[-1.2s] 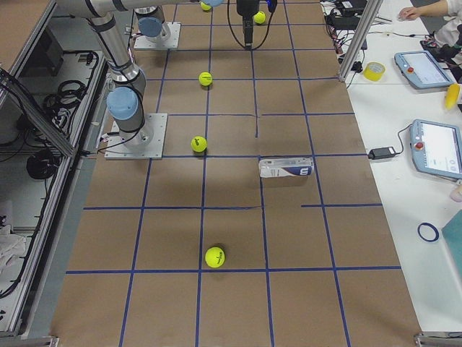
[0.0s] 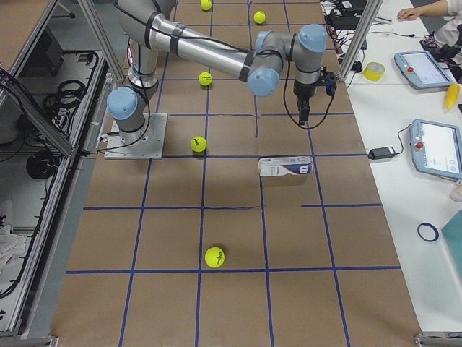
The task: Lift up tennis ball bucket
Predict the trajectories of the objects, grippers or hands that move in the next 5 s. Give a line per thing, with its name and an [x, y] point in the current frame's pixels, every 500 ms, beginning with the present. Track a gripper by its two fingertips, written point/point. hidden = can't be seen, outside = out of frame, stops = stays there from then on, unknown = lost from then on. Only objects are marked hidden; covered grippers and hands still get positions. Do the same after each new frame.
clear tennis ball can with white label: [286, 166] [285, 168] [285, 170] [284, 172] [284, 172] [284, 171] [284, 171] [284, 170] [283, 170] [283, 169] [278, 146]
robot's right gripper: [299, 104]/[300, 121] [315, 140]/[317, 158] [313, 153]/[316, 171] [312, 159]/[315, 177] [315, 160]/[318, 177] [312, 156]/[316, 174] [307, 159]/[311, 177] [306, 159]/[310, 177] [304, 162]/[308, 179] [303, 163]/[306, 178] [299, 146]/[302, 161]

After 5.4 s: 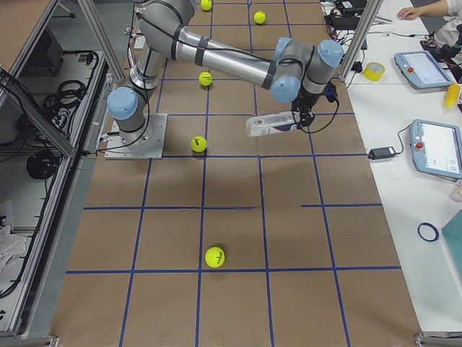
clear tennis ball can with white label: [273, 124] [272, 102] [271, 81] [269, 74] [268, 66] stops
robot's left gripper: outside outside outside outside outside outside outside outside outside [265, 18]/[268, 20] [267, 35]/[271, 35]
robot's right gripper: [291, 108]/[297, 121] [281, 73]/[292, 81] [269, 59]/[282, 62] [260, 52]/[273, 50] [259, 51]/[271, 47] [261, 54]/[277, 49] [270, 52]/[287, 48] [275, 49]/[293, 49] [261, 42]/[280, 48] [254, 36]/[270, 44] [256, 33]/[265, 44]

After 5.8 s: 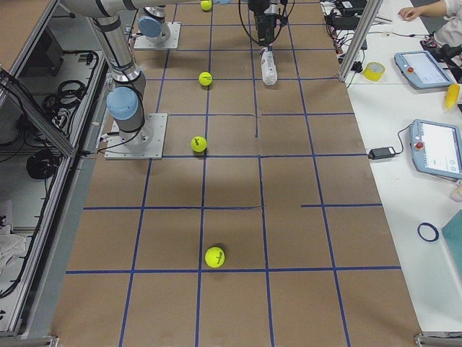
clear tennis ball can with white label: [269, 66] [275, 55] [282, 45] [286, 37] [284, 37] [281, 37] [280, 39] stops
robot's left gripper: [267, 53]/[270, 52] [267, 56]/[270, 55] [283, 39]/[284, 39] [290, 20]/[290, 20] [281, 19]/[281, 19] [281, 29]/[281, 29] [280, 34]/[280, 34] [281, 38]/[281, 39] [282, 35]/[279, 40] [281, 17]/[275, 27] outside

